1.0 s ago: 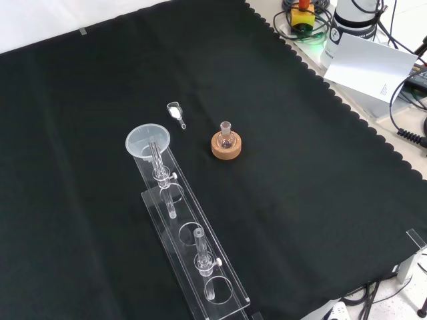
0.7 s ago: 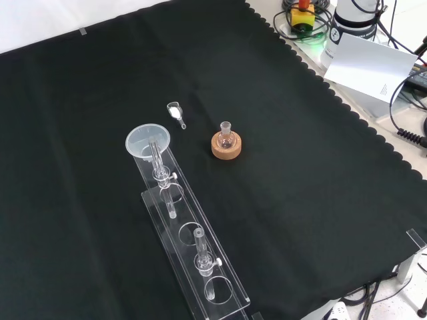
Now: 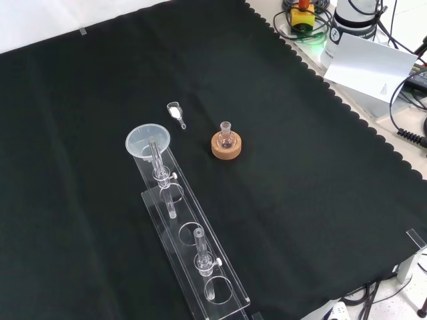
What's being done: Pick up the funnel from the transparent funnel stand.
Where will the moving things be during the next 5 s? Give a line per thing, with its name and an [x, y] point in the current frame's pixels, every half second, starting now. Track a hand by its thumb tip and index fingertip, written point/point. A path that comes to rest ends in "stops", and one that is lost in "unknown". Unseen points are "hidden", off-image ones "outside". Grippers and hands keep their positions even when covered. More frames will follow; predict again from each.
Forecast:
white robot hand: outside outside outside [145, 30]/[97, 21] [155, 57]/[103, 52] [165, 83]/[108, 84] [176, 105]/[113, 110] [188, 118]/[118, 128] [192, 127]/[118, 138] [191, 134]/[117, 146] [187, 142]/[115, 156]

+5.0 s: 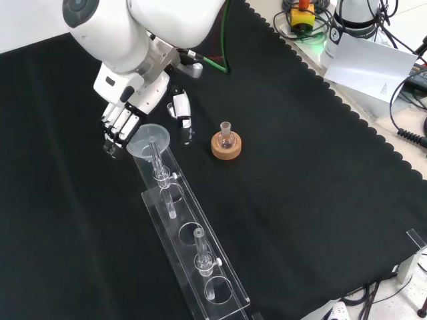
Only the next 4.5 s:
translucent plastic funnel: [148, 144] [148, 144] [149, 143] [151, 143] [152, 140] [152, 130] [153, 120] [162, 104] [174, 85] [184, 69]
white robot hand: [187, 142]/[115, 156] [186, 145]/[115, 160] [185, 146]/[118, 160] [183, 147]/[120, 160] [182, 146]/[123, 157] [181, 140]/[124, 144] [182, 132]/[125, 135] [189, 117]/[133, 119] [201, 98]/[145, 98] [210, 82]/[154, 81]

